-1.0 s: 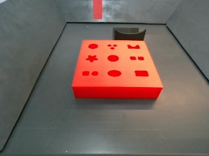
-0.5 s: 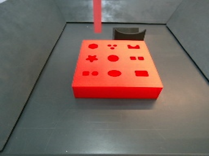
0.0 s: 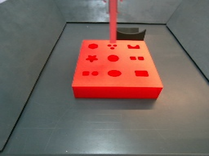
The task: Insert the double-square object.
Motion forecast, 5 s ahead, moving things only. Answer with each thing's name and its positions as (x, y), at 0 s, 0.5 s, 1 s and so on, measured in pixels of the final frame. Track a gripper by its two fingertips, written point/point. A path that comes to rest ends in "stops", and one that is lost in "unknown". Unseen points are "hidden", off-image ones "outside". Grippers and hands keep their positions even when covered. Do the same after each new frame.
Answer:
red double-square peg: (113, 20) (127, 29) (125, 33) (123, 36) (132, 41) (138, 40) (137, 38) (140, 41) (139, 45) (142, 51) (141, 56)
gripper: (121, 12)/(106, 13) (134, 21)/(120, 22) (132, 33)/(119, 31) (131, 32)/(119, 29) (139, 37)/(128, 33) (144, 37)/(135, 32) (141, 36)/(135, 30) (143, 39)/(139, 33) (141, 43)/(139, 36) (143, 48)/(141, 42) (142, 56)/(140, 49)

